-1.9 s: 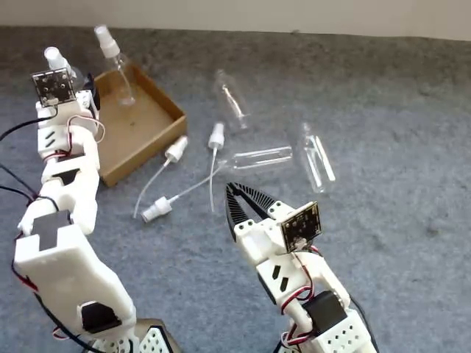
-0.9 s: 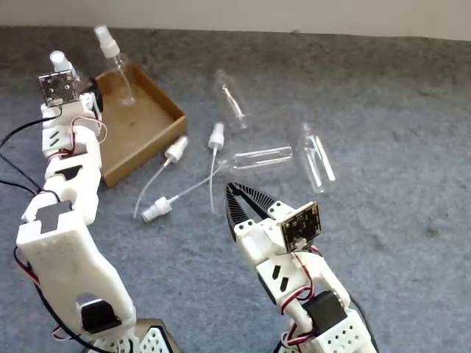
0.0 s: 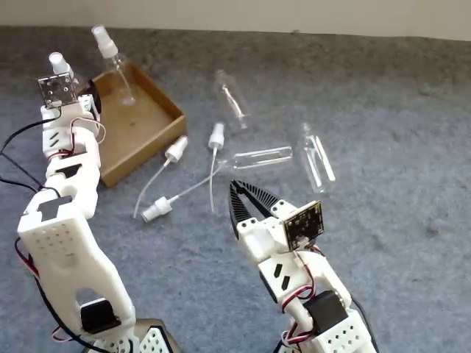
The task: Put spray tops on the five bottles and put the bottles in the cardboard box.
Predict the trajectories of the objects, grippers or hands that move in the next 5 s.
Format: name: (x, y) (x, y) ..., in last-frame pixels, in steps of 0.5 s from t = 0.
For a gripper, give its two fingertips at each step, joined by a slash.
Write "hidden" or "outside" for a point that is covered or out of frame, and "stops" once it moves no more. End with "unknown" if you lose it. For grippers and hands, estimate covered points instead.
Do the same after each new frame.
left gripper: (61, 84)/(91, 79) (61, 84)/(91, 79) (62, 91)/(97, 90) (62, 92)/(99, 92) (51, 90)/(107, 94) (39, 94)/(108, 104) (64, 121)/(128, 130) (97, 153)/(154, 161) (126, 174)/(174, 180) (160, 185)/(200, 195) (209, 179)/(249, 194)
right gripper: (230, 182)/(235, 180) (231, 182)/(235, 179) (231, 182)/(235, 179) (232, 181)/(237, 179) (233, 181)/(237, 179) (237, 184)/(241, 182) (252, 182)/(256, 180) (269, 179)/(273, 177) (300, 169)/(305, 168) (376, 172)/(382, 172) (427, 203)/(433, 205)

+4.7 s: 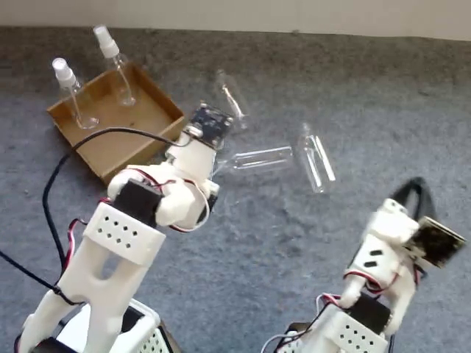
clear plastic bottle: (316, 160) (316, 160) (316, 160) (314, 160) (311, 160) (308, 152) (312, 133) (309, 123) (278, 142) (233, 176) (196, 208)
left gripper: (177, 188)/(213, 201) (231, 174)/(272, 189) (285, 161)/(331, 177) (297, 159)/(345, 173) (297, 158)/(336, 169) (296, 148)/(324, 157) (300, 129)/(326, 144) (294, 120)/(320, 142) (261, 138)/(286, 164) (215, 170)/(238, 198) (179, 199)/(199, 229)
right gripper: (416, 178)/(422, 179) (435, 220)/(440, 222) (454, 262)/(459, 266) (462, 276)/(466, 281) (465, 281)/(469, 285) (465, 281)/(469, 285) (465, 280)/(469, 285) (434, 250)/(439, 253) (389, 223)/(395, 225) (349, 213)/(354, 213) (317, 205)/(322, 204)

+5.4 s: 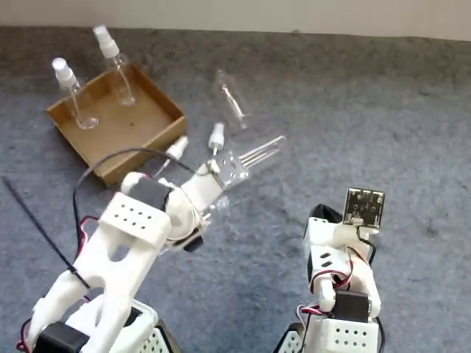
clear plastic bottle: (191, 225) (191, 233) (188, 241) (189, 243) (190, 245) (191, 241) (188, 203) (176, 188) (162, 180) (153, 174) (155, 181)
left gripper: (180, 215)/(197, 246) (183, 221)/(193, 255) (184, 226)/(189, 265) (186, 228)/(191, 273) (187, 230)/(194, 279) (188, 227)/(195, 270) (178, 184)/(209, 219) (163, 172)/(201, 200) (148, 171)/(187, 191) (138, 171)/(179, 184) (140, 179)/(181, 191)
right gripper: (317, 205)/(322, 204) (316, 208)/(321, 207) (316, 208)/(321, 207) (316, 208)/(321, 207) (316, 208)/(321, 207) (316, 208)/(321, 207) (316, 209)/(321, 207) (312, 204)/(317, 202) (307, 197)/(312, 196) (303, 190)/(308, 188) (269, 180)/(276, 178)

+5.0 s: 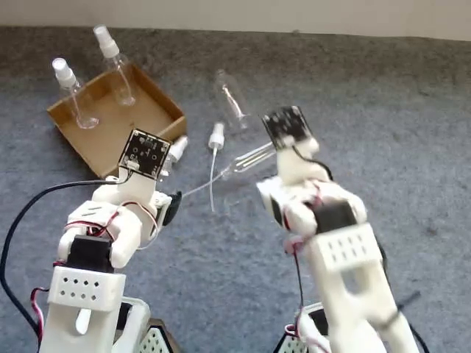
clear plastic bottle: (155, 181) (125, 188) (118, 187) (111, 186) (108, 185) (108, 185) (109, 185) (109, 185) (125, 184) (158, 191) (193, 204)
clear plastic bottle: (256, 156) (256, 156) (256, 156) (256, 156) (256, 156) (256, 156) (256, 157) (256, 157) (259, 161) (262, 165) (263, 166)
white spray top with tube: (215, 151) (215, 151) (215, 151) (215, 151) (213, 150) (213, 149) (212, 148) (210, 148) (210, 141) (231, 104) (255, 69)
left gripper: (140, 179)/(181, 191) (105, 184)/(147, 185) (98, 183)/(140, 182) (91, 181)/(133, 180) (88, 181)/(130, 179) (88, 181)/(130, 179) (89, 180)/(131, 178) (89, 180)/(131, 177) (106, 178)/(148, 178) (142, 182)/(183, 192) (178, 190)/(218, 210)
right gripper: (269, 180)/(276, 178) (237, 153)/(252, 150) (225, 147)/(242, 144) (212, 141)/(233, 137) (208, 138)/(225, 135) (208, 138)/(224, 135) (207, 136)/(223, 135) (207, 135)/(222, 134) (206, 126)/(221, 125) (226, 87)/(243, 86) (243, 53)/(270, 50)

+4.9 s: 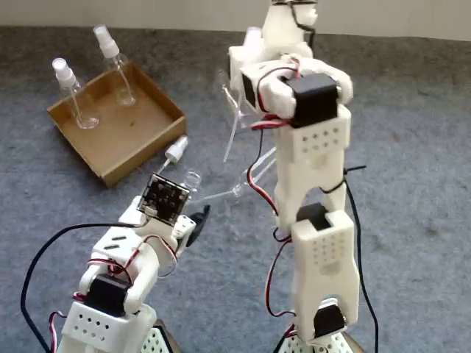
clear plastic bottle: (184, 200) (228, 218) (250, 231) (254, 235) (256, 238) (257, 238) (254, 228) (251, 223) (249, 223) (251, 226) (247, 223)
white spray top with tube: (247, 70) (290, 68) (353, 135) (351, 138) (345, 136) (336, 138) (318, 153) (304, 172) (293, 199) (286, 214) (275, 210)
left gripper: (169, 188)/(209, 205) (215, 201)/(255, 229) (237, 213)/(279, 246) (242, 215)/(284, 249) (246, 217)/(288, 252) (248, 216)/(290, 252) (243, 207)/(288, 240) (240, 202)/(286, 233) (239, 201)/(284, 232) (241, 204)/(284, 237) (237, 201)/(278, 233)
right gripper: (235, 53)/(260, 50) (271, 51)/(308, 49) (338, 118)/(378, 115) (337, 121)/(376, 119) (332, 119)/(368, 117) (324, 121)/(358, 120) (308, 139)/(338, 137) (294, 162)/(325, 158) (284, 190)/(311, 184) (275, 207)/(300, 197) (265, 214)/(290, 198)

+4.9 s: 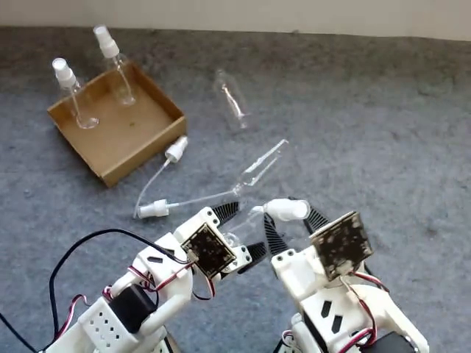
clear plastic bottle: (248, 225) (241, 217) (226, 204) (183, 179) (165, 170) (162, 168) (162, 168) (154, 164) (165, 143) (210, 130) (232, 140)
white spray top with tube: (278, 213) (263, 202) (242, 185) (194, 155) (173, 144) (168, 144) (168, 143) (159, 138) (174, 110) (217, 92) (232, 100)
left gripper: (239, 203)/(280, 235) (227, 195)/(273, 224) (208, 183)/(259, 206) (163, 161)/(217, 171) (143, 153)/(197, 157) (138, 150)/(194, 151) (137, 149)/(195, 150) (128, 146)/(188, 146) (143, 125)/(200, 134) (190, 117)/(244, 124) (211, 125)/(267, 132)
right gripper: (266, 213)/(291, 197) (264, 221)/(285, 203) (262, 228)/(279, 208) (258, 233)/(278, 215) (250, 229)/(271, 213) (240, 215)/(255, 207) (234, 208)/(242, 205) (228, 189)/(233, 186) (227, 183)/(232, 181) stops

